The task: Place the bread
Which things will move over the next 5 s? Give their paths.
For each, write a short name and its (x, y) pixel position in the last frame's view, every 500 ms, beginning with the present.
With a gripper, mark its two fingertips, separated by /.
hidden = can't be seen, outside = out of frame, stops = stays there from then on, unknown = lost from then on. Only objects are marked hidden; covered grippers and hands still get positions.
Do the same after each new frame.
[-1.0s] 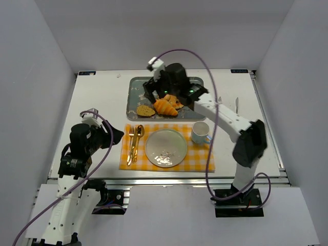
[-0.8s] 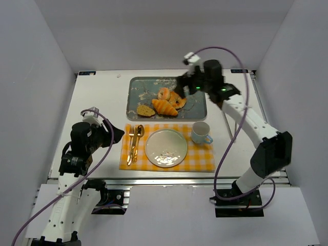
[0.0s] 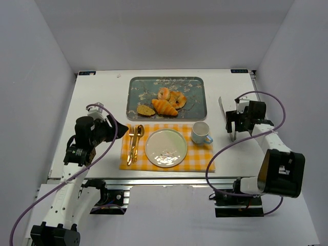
metal tongs: (230, 118) (230, 118) (229, 112) (215, 92) (201, 94) (199, 97) (199, 101) (201, 100) (209, 88) (188, 121) (191, 143)
large twisted bread roll: (177, 100) (177, 100) (177, 100) (177, 100) (177, 100) (177, 100) (177, 100) (176, 98) (182, 82) (156, 126) (161, 153)
robot's right gripper: (227, 128)/(242, 125) (226, 127)/(239, 125) (231, 120)/(232, 120) (213, 95)/(217, 93) (202, 99)/(207, 96) (201, 103)/(206, 100) (202, 106)/(207, 103) (203, 105)/(205, 104) (212, 90)/(214, 89) (192, 128)/(192, 125) (196, 146)/(196, 142)

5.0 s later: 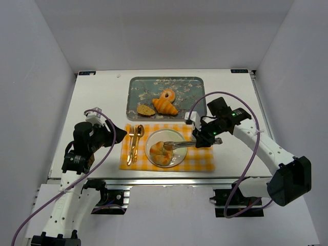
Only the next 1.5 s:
metal tongs: (191, 143) (191, 139) (213, 104) (238, 119)
robot's right gripper: (196, 146)/(196, 142) (195, 145)/(197, 137) (219, 101)/(222, 100) (236, 123)/(245, 124)

